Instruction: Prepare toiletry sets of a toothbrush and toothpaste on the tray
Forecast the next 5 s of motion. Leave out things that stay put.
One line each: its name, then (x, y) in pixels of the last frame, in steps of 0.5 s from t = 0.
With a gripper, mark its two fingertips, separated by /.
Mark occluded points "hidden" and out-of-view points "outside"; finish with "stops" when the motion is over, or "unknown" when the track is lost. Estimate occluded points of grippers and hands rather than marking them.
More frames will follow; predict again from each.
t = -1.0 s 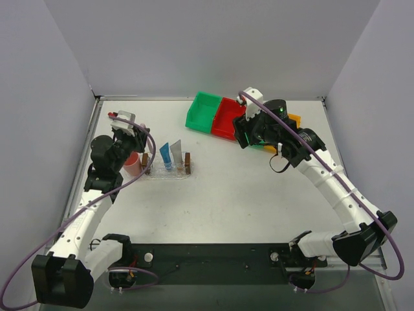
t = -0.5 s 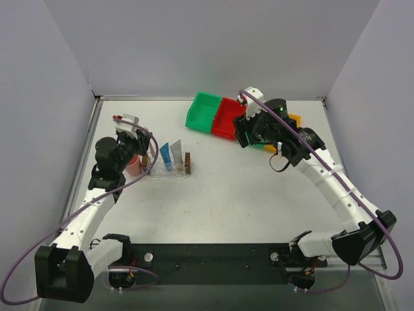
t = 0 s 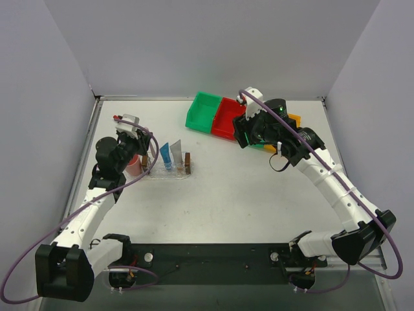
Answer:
pink toothbrush: (150, 143) (151, 144) (152, 145) (153, 147) stops
robot's left gripper: (147, 131)/(152, 133) (148, 132)/(153, 134) (149, 133)/(153, 135) (150, 135)/(155, 136) (151, 137)/(155, 139) (151, 139)/(156, 141) (152, 140)/(156, 142) (152, 141)/(157, 142) stops

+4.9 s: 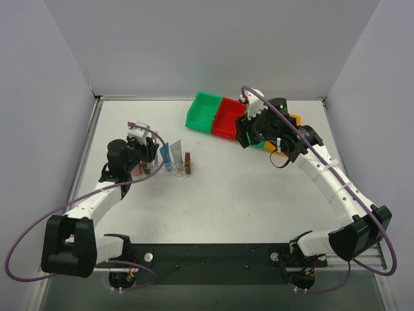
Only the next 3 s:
robot's left gripper: (151, 141)/(159, 144) (150, 142)/(159, 145) (146, 140)/(159, 145) (134, 135)/(151, 140) (115, 121)/(139, 126) (114, 115)/(138, 118) (111, 122)/(135, 125)
robot's right gripper: (236, 137)/(246, 130) (236, 138)/(246, 131) (236, 138)/(246, 131) (237, 136)/(247, 130) (252, 130)/(274, 121) (270, 123)/(294, 118) (274, 124)/(299, 119)

